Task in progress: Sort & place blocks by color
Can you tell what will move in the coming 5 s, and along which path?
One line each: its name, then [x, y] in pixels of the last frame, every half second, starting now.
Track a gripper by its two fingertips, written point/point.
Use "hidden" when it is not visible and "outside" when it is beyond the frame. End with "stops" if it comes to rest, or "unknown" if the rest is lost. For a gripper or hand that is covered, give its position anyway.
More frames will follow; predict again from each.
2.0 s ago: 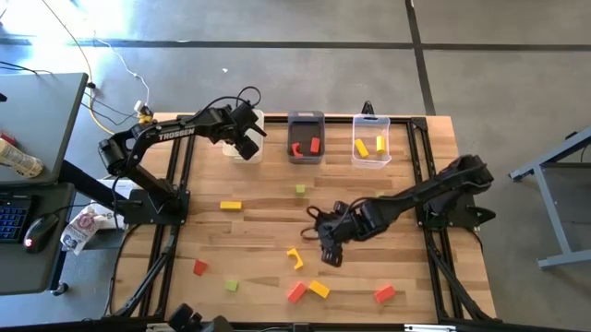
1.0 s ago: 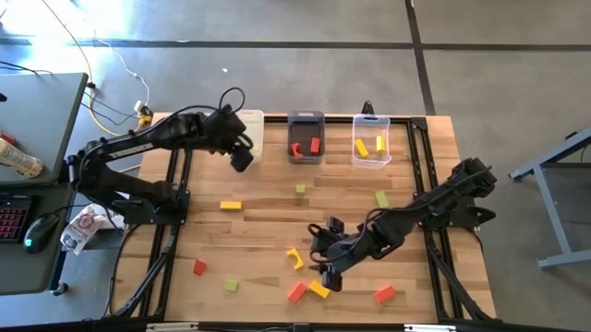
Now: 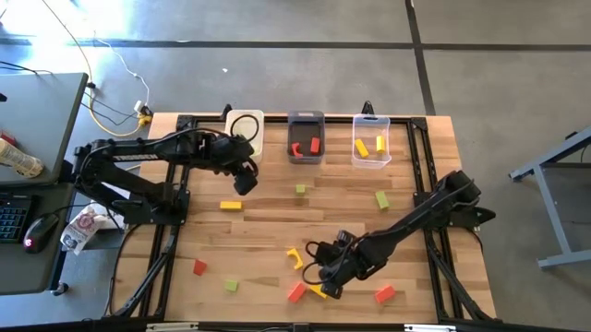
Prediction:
robot's left gripper: [247, 161]/[254, 171] [248, 161]/[254, 171] [248, 161]/[255, 171] [248, 161]/[255, 170] [248, 161]/[255, 170] [248, 161]/[255, 171] [248, 161]/[253, 172] [244, 164]/[249, 175] [246, 168]/[250, 179] [248, 172]/[249, 185] [248, 187]/[248, 200]
robot's right gripper: [324, 274]/[330, 258] [321, 283]/[327, 268] [318, 293]/[323, 277] [319, 295]/[323, 280] [323, 285]/[327, 275] [324, 283]/[326, 277] [329, 255]/[331, 249] [336, 209]/[339, 203] [353, 159]/[357, 155] [375, 135]/[380, 131] [370, 135]/[374, 133]

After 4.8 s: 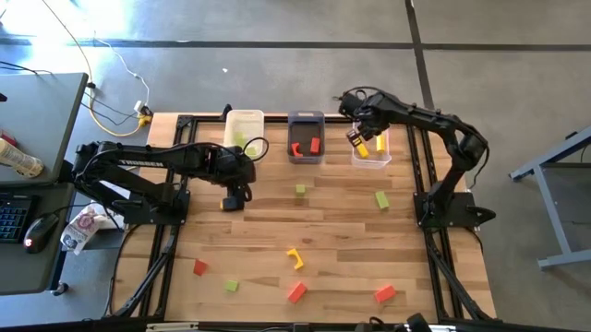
robot's left gripper: [248, 178]/[248, 190] [247, 200]/[246, 212] [239, 225]/[237, 238] [235, 247]/[233, 260] [232, 269]/[230, 283] [231, 276]/[229, 289] [233, 278]/[231, 291] [234, 278]/[232, 288] [236, 271]/[235, 277] [241, 244]/[241, 251] [249, 198]/[250, 204]
robot's right gripper: [371, 133]/[376, 130] [368, 137]/[372, 134] [372, 134]/[377, 132] [369, 139]/[377, 134] [368, 143]/[377, 136] [369, 138]/[379, 131] [370, 134]/[381, 127] [369, 135]/[379, 128] [366, 134]/[375, 125] [358, 144]/[366, 133] [353, 156]/[358, 143]

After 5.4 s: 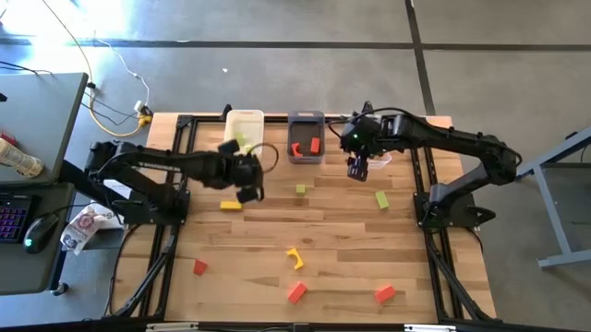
robot's left gripper: [247, 164]/[249, 170] [246, 145]/[249, 150] [242, 132]/[246, 136] [244, 139]/[248, 143] [245, 139]/[251, 147] [252, 146]/[258, 155] [271, 179]/[271, 190] [282, 201]/[282, 213] [286, 219]/[287, 232] [291, 235]/[291, 248] [292, 241]/[292, 254]
robot's right gripper: [347, 161]/[350, 148] [339, 173]/[342, 159] [330, 179]/[336, 167] [329, 181]/[337, 170] stops

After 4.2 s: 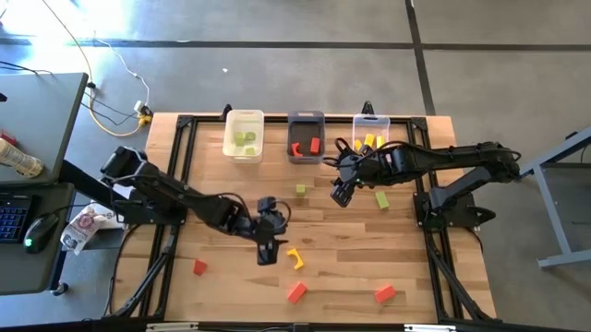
yellow arch block: [295, 258] [297, 259] [298, 260] [299, 261] [299, 262] [300, 263] [300, 262] [300, 259] [302, 257] [307, 252] [311, 243]
robot's left gripper: [288, 227]/[288, 241] [292, 238]/[292, 251] [294, 242]/[294, 254] [295, 243]/[295, 256] [294, 247]/[294, 260] [293, 249]/[294, 261] [295, 247]/[296, 257] [298, 248]/[298, 254] [299, 249]/[299, 251] [301, 250]/[301, 250] [307, 238]/[307, 239]
robot's right gripper: [332, 182]/[340, 170] [332, 181]/[340, 170] [332, 181]/[340, 170] [332, 183]/[340, 171] [332, 183]/[340, 171] [332, 183]/[340, 171] [332, 183]/[340, 172] [332, 183]/[340, 172] [332, 184]/[340, 172] [333, 185]/[340, 174] [334, 204]/[340, 191]

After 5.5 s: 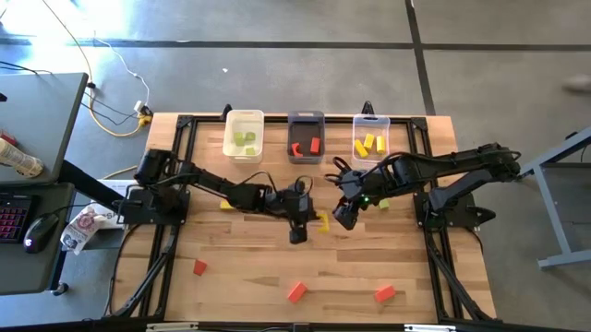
yellow arch block: [323, 221] [324, 206] [325, 190] [326, 184] [329, 181] [336, 180] hidden hidden hidden hidden hidden
robot's left gripper: [319, 217]/[319, 217] [323, 193]/[323, 193] [322, 184]/[322, 184] [325, 181]/[325, 181] [325, 177]/[325, 178] [321, 175]/[322, 182] [305, 178]/[307, 188] [286, 182]/[287, 192] [273, 184]/[274, 195] [264, 185]/[267, 194] [263, 186]/[266, 196]
robot's right gripper: [334, 213]/[340, 202] [327, 214]/[334, 204] [324, 199]/[332, 191] [322, 194]/[329, 187] [325, 192]/[329, 188] [335, 189]/[339, 185] [358, 173]/[364, 168] [364, 159]/[370, 154] [370, 148]/[375, 143] [365, 143]/[370, 139] [368, 139]/[374, 135]

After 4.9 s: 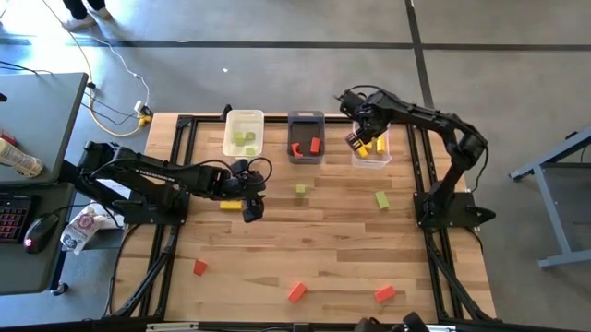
robot's right gripper: [368, 139]/[373, 135] [368, 139]/[376, 135] [368, 150]/[375, 146] [363, 170]/[369, 165] [366, 208]/[369, 200] [376, 238]/[378, 229] [387, 260]/[387, 249] [389, 282]/[386, 264] [385, 298]/[380, 280] [388, 304]/[383, 287] [389, 304]/[384, 288]

